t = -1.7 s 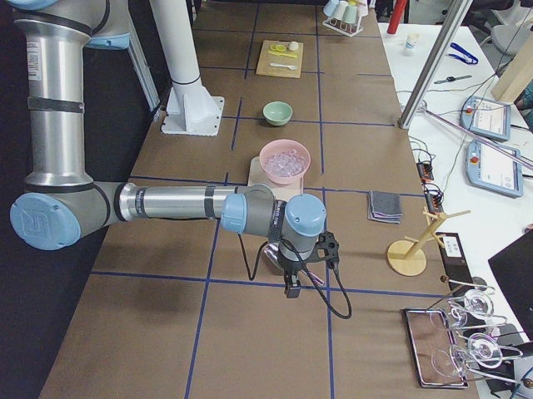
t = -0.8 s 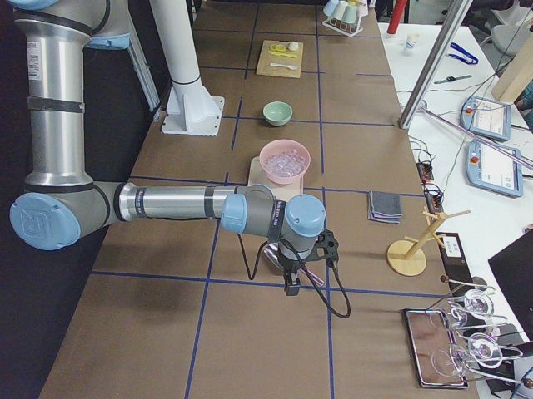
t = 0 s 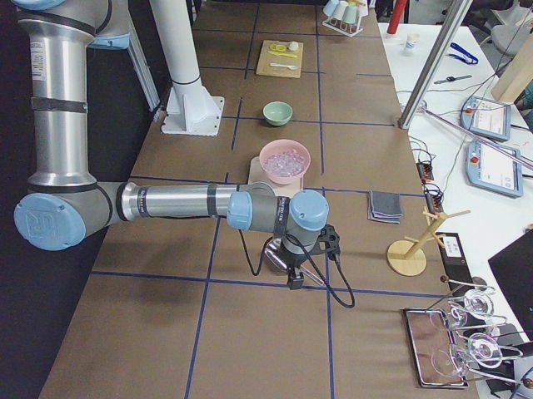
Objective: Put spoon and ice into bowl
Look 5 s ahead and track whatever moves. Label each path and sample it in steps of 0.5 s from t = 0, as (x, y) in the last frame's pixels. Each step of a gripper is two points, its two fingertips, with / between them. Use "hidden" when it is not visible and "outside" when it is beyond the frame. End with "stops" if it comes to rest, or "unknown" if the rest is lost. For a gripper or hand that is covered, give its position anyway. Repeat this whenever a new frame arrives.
white plastic spoon: (284, 67) (284, 67) (284, 67) (284, 67) (284, 67) (284, 67) (284, 67) (286, 67) (271, 86) (269, 94) (271, 100)
robot's left gripper: outside/(290, 1) (293, 3)/(291, 9) (297, 31)/(294, 38) (292, 53)/(287, 61) (289, 61)/(284, 69) (289, 63)/(284, 71) (286, 67)/(285, 68) (288, 68)/(287, 70) (273, 88)/(273, 89) (266, 102)/(266, 103) (271, 106)/(270, 108)
robot's right gripper: (285, 254)/(291, 283) (288, 242)/(294, 271) (286, 240)/(294, 268) (279, 245)/(288, 273) stops

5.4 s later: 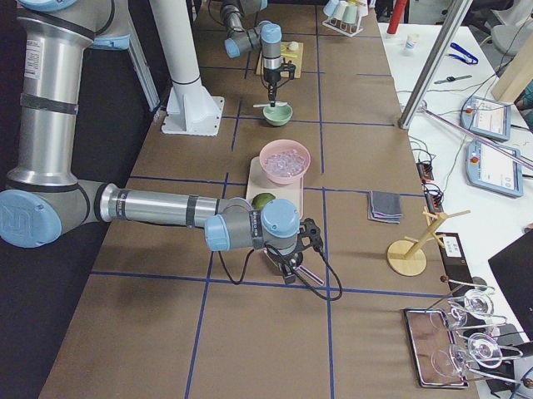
robot's left gripper: (273, 107)/(273, 108) (275, 104)/(273, 110) (280, 89)/(278, 96) (282, 74)/(281, 81) (281, 65)/(281, 74) stops
robot's right gripper: (277, 249)/(286, 276) (277, 250)/(286, 277) (289, 222)/(294, 248) (295, 164)/(291, 185) (291, 142)/(282, 158) (287, 147)/(278, 160) (285, 156)/(276, 168) (283, 157)/(274, 168) (282, 159)/(274, 168) stops

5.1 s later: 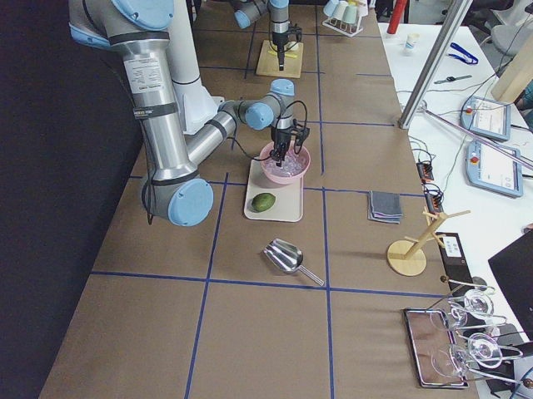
clear ice cube: (279, 165) (278, 138) (277, 113) (277, 117) (277, 119) hidden hidden hidden hidden (277, 119) (277, 119)
robot's left gripper: (281, 63)/(281, 72) (280, 63)/(281, 72) (281, 63)/(281, 72) (281, 63)/(281, 72) (280, 63)/(281, 71) (280, 61)/(280, 69) (279, 60)/(280, 69) (278, 54)/(277, 64) (291, 35)/(287, 45) (297, 11)/(291, 19) (294, 1)/(289, 8)
robot's right gripper: (281, 163)/(278, 166) (289, 144)/(286, 147) (282, 112)/(279, 115) (280, 107)/(278, 111) (280, 104)/(276, 110) (290, 98)/(281, 112) (299, 117)/(289, 134) (299, 157)/(294, 177) (294, 200)/(293, 223) (290, 251)/(293, 279) (290, 263)/(293, 293)

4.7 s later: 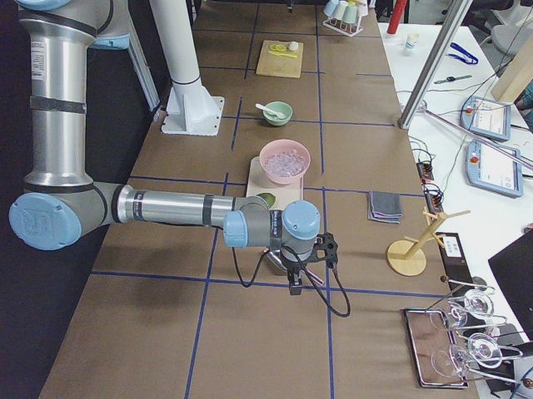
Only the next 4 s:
robot's left gripper: (296, 6)/(290, 14) outside/(289, 6) outside outside stops
robot's right gripper: (289, 259)/(293, 288) (290, 263)/(293, 293) (282, 265)/(285, 295) (280, 264)/(283, 293) stops

